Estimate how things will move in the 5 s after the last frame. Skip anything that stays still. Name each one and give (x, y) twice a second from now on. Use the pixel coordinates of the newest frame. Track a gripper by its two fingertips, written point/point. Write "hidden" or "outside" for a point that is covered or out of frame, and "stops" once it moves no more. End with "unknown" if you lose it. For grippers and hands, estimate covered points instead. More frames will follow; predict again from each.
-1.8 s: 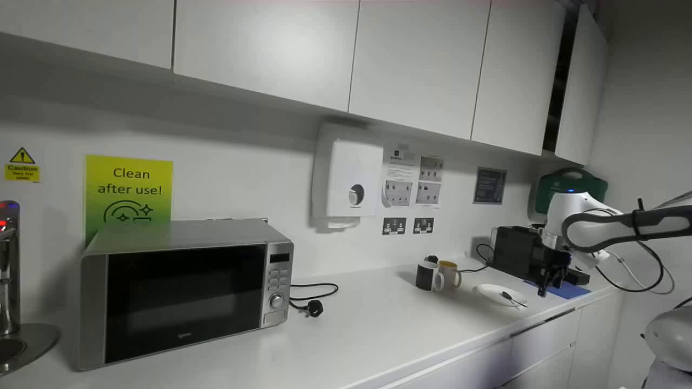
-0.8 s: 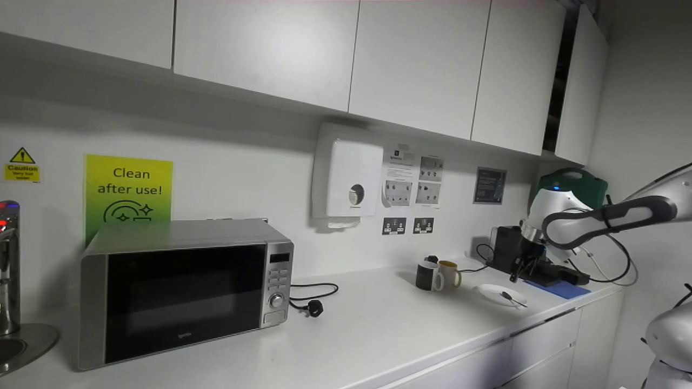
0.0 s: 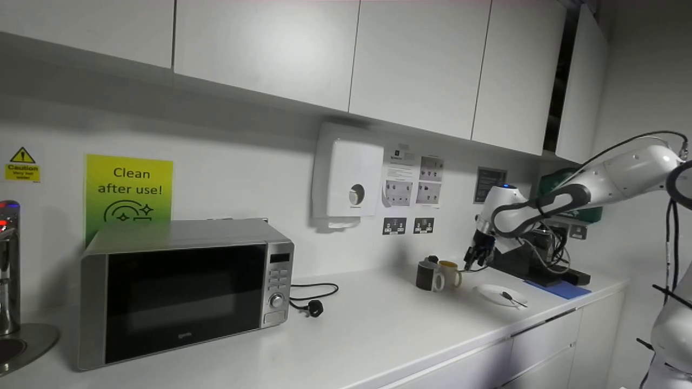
black and white mug: (429, 276) (429, 276) (429, 276) (429, 276) (427, 276) (427, 276) (429, 278) (437, 285) (448, 290) (456, 295) (460, 296)
gripper: (479, 265)/(467, 270) (456, 263)/(444, 268) (445, 267)/(433, 271) (442, 271)/(429, 274) (438, 274)/(431, 276) (436, 275)/(433, 276) (440, 278)/(437, 279) (450, 284)/(447, 285) (462, 290)/(459, 291) (471, 294)/(469, 296) (476, 295)/(470, 298)

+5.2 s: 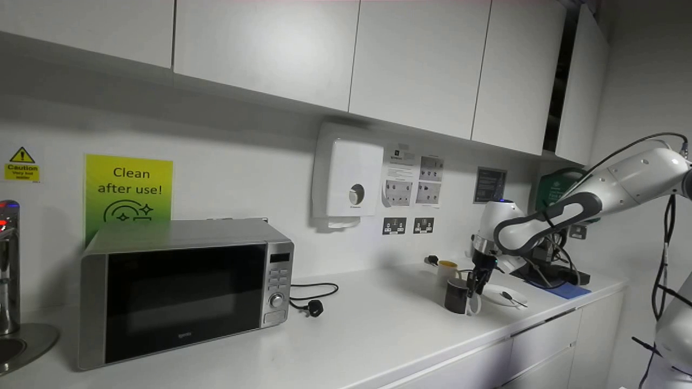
gripper: (477, 293)/(469, 297) (485, 280)/(473, 286) (501, 272)/(490, 277) (496, 269)/(488, 276) (482, 263)/(473, 271) (467, 264)/(458, 269) (462, 267)/(452, 271) (463, 271)/(452, 274) (459, 274)/(454, 276) stops

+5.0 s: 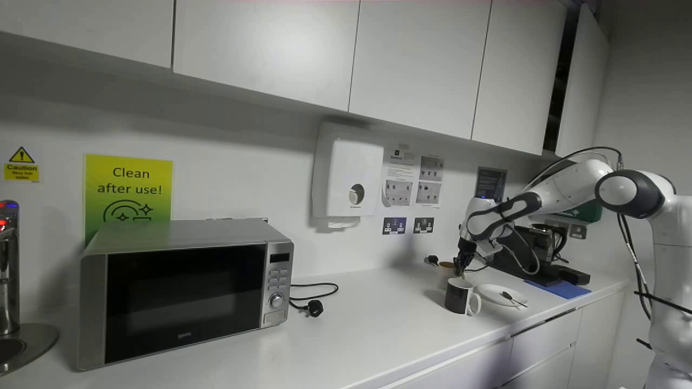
white mug with yellow interior: (449, 274) (457, 275) (469, 275) (479, 272) (481, 268) (477, 267) stops
gripper: (459, 275)/(457, 276) (468, 275)/(466, 276) (480, 275)/(478, 277) (491, 271)/(489, 273) (493, 266)/(491, 268) (488, 265)/(486, 267) (485, 268)/(484, 271) (486, 269)/(486, 272) (485, 267)/(485, 271) (485, 265)/(485, 268) (486, 261)/(486, 265)

